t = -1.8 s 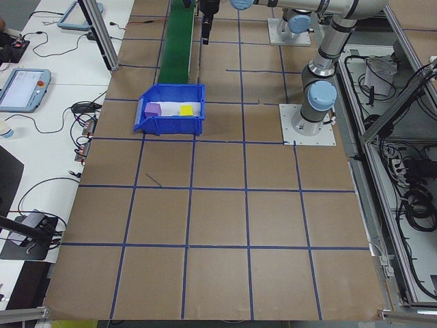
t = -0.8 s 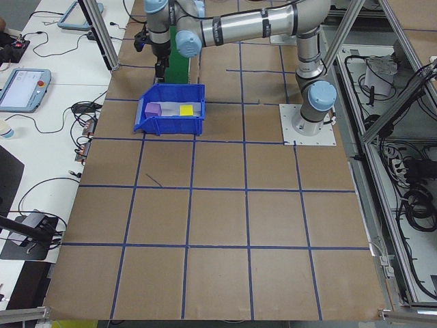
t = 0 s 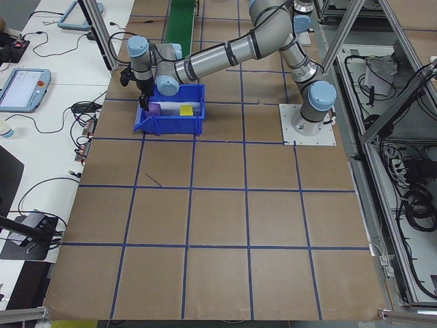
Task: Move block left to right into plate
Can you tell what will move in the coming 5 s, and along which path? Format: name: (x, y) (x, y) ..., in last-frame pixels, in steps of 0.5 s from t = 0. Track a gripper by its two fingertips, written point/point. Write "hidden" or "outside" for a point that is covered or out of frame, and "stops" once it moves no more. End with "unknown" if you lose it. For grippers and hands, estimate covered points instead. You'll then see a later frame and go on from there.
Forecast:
purple block: (153, 111) (152, 110) (153, 101) (159, 76) (165, 62) (173, 65) hidden hidden hidden (176, 49) hidden
right gripper: (145, 112)/(147, 107) (145, 115)/(147, 107) (147, 108)/(150, 100) (153, 83)/(155, 75) (160, 66)/(162, 59) (167, 62)/(168, 57) (171, 75)/(172, 70) (175, 94)/(175, 89) (177, 106)/(178, 101) (179, 113)/(181, 107) (179, 112)/(180, 105)

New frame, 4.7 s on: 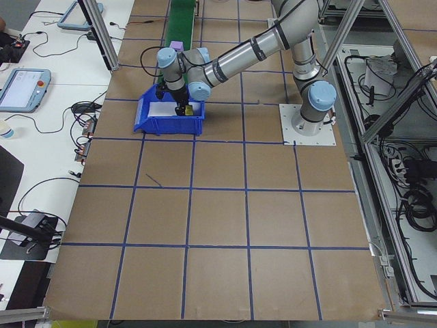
purple block: (176, 49) hidden hidden hidden hidden hidden (179, 28) (180, 25) (180, 21) (181, 18) (181, 15)
yellow block: (186, 112) (181, 104) (177, 90) (174, 75) (173, 67) (173, 63) (174, 59) (174, 55) (175, 51) (175, 47) (176, 43)
right gripper: (180, 116)/(182, 110) (178, 109)/(178, 102) (175, 95)/(175, 88) (171, 80)/(172, 73) (179, 65)/(180, 59) (192, 51)/(193, 47) (200, 43)/(200, 41) (202, 44)/(203, 42) stops

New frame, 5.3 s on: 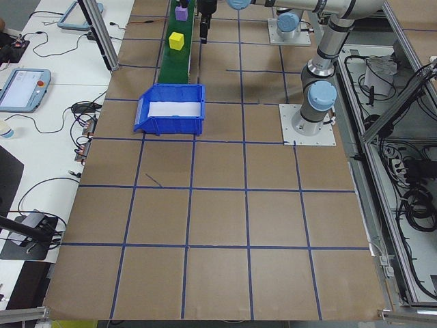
yellow block: (176, 41) (177, 37) (177, 33) (178, 29) (178, 26) (179, 23) (180, 19) (180, 15) (180, 13) (180, 11) (181, 8)

